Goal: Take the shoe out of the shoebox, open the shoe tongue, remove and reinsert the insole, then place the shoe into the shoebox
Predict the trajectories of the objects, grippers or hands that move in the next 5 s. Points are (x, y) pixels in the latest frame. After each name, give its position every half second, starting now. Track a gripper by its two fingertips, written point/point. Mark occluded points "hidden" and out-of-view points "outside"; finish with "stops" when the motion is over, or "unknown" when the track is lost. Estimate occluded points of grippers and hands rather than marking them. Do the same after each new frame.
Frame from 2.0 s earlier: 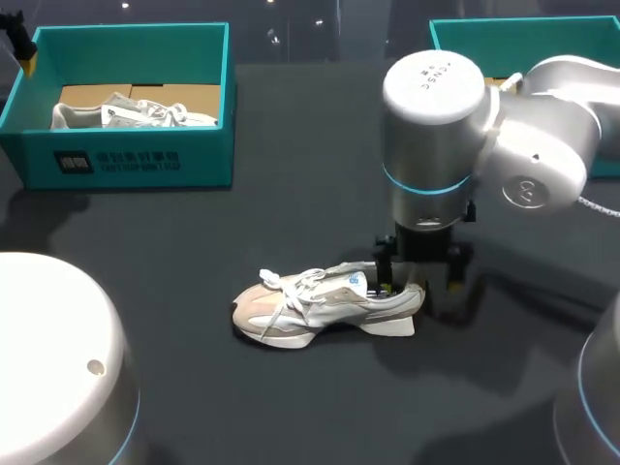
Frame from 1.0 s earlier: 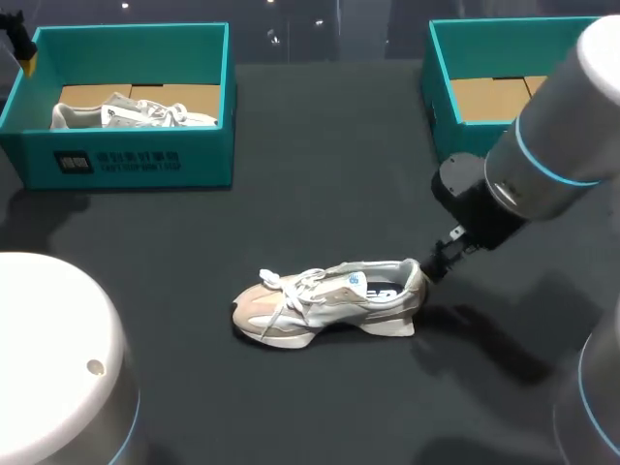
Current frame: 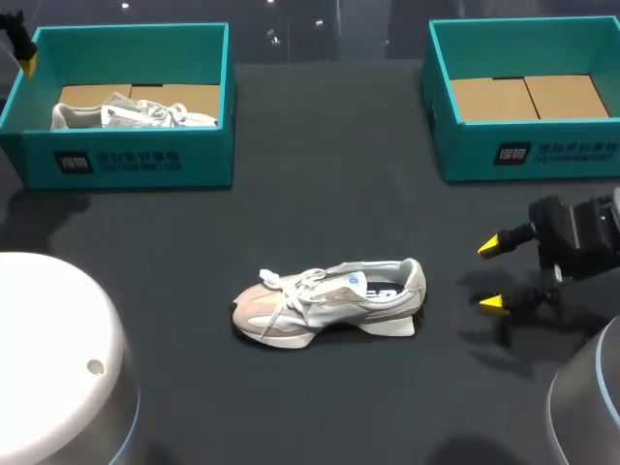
robot's left gripper: (25, 74)/outside (25, 74)/outside (25, 74)/outside (25, 74)/outside (25, 74)/outside (25, 74)/outside (25, 74)/outside (25, 74)/outside (25, 74)/outside (36, 73)/outside (80, 89)/(20, 103)
robot's right gripper: (482, 307)/(480, 261) (478, 321)/(475, 275) (459, 320)/(455, 273) (432, 323)/(432, 278) (421, 325)/(420, 281) (406, 325)/(404, 282) (394, 326)/(392, 283) (387, 325)/(385, 286) stops

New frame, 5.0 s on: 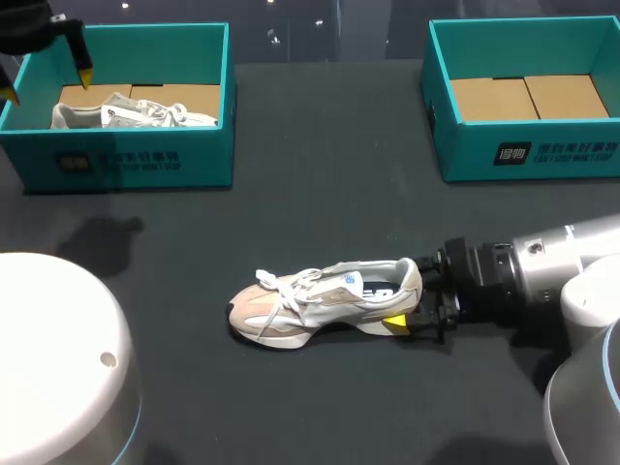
robot's left gripper: (80, 89)/(20, 103) (118, 113)/(69, 144) (135, 131)/(113, 170) (197, 176)/(210, 217) (215, 197)/(256, 228) (258, 222)/(317, 238) (279, 243)/(337, 244) (299, 247)/(355, 250) (312, 263)/(364, 269) (319, 276)/(368, 285) (317, 282)/(349, 293)

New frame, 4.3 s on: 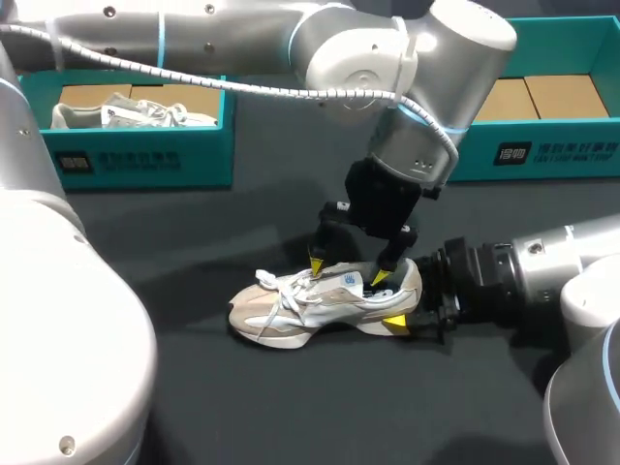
robot's left gripper: (317, 273)/(368, 281) (315, 281)/(360, 294) (326, 281)/(342, 287) (319, 277)/(321, 278) (269, 273)/(271, 274) (236, 295)/(255, 295) (217, 296)/(265, 297) (243, 244)/(299, 254) (273, 227)/(284, 233) (316, 252)/(316, 252) (347, 278)/(347, 278)

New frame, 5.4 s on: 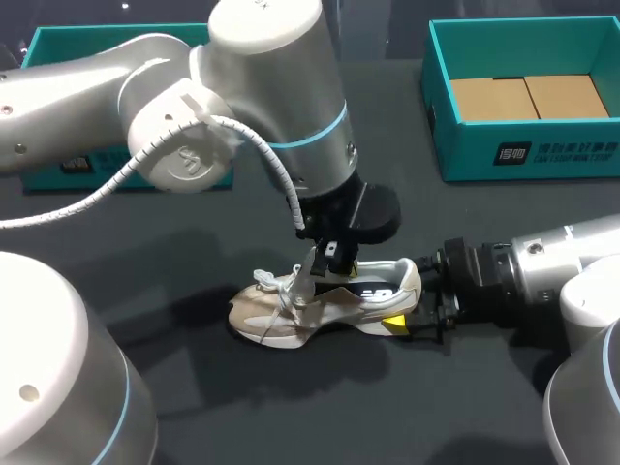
blue and black insole: (326, 305) (326, 305) (326, 305) (326, 305) (326, 305) (326, 304) (326, 300) (326, 292) (331, 277) (337, 281) (343, 285)
robot's left gripper: (350, 278)/(350, 278) (357, 274)/(357, 274) (360, 296)/(360, 296) (343, 313)/(343, 313) (342, 305)/(339, 323) (344, 300)/(343, 314) (343, 301)/(343, 303) (336, 288)/(336, 289) (351, 263)/(352, 265) (374, 248)/(376, 269) (370, 257)/(375, 282)

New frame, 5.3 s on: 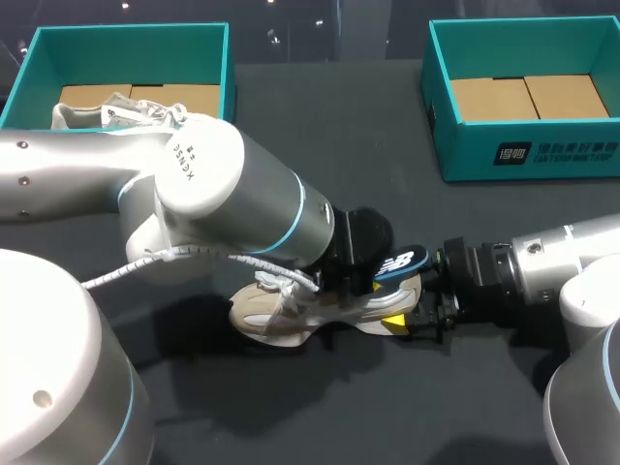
blue and black insole: (345, 287) (350, 271) (356, 262) (364, 269) (364, 270) (374, 250) (383, 229) (399, 199) (391, 177) (376, 159) (351, 165)
robot's left gripper: (370, 267)/(373, 288) (378, 262)/(379, 264) (385, 243)/(385, 245) (381, 249)/(388, 269) (379, 254)/(386, 272) (395, 254)/(396, 257) (408, 234)/(409, 236) (424, 200)/(426, 202) (417, 170)/(419, 172) (411, 151)/(412, 153) (376, 154)/(377, 155)

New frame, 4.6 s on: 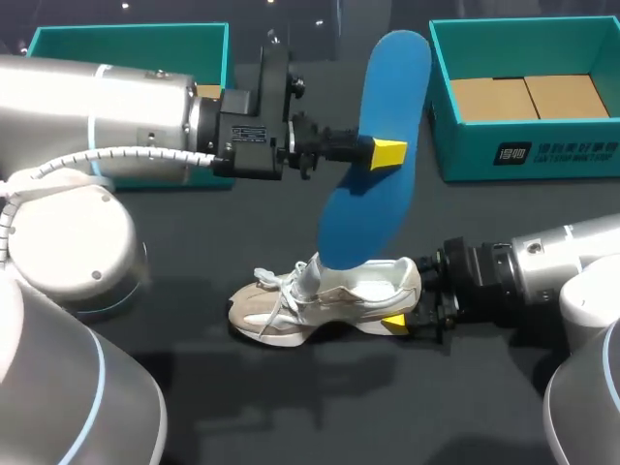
blue and black insole: (374, 155) (345, 168) (314, 196) (300, 202) stops
robot's left gripper: (403, 152)/(404, 153) (373, 165)/(374, 166) (339, 191)/(340, 193) (324, 198)/(325, 200) stops
robot's right gripper: (383, 324)/(381, 285) (383, 324)/(381, 285) (383, 324)/(381, 285) (383, 324)/(381, 285) (392, 324)/(392, 282) (410, 314)/(411, 271) (416, 308)/(417, 266) (400, 297)/(411, 253) (402, 294)/(413, 250) (390, 285)/(401, 239) (373, 277)/(380, 230)

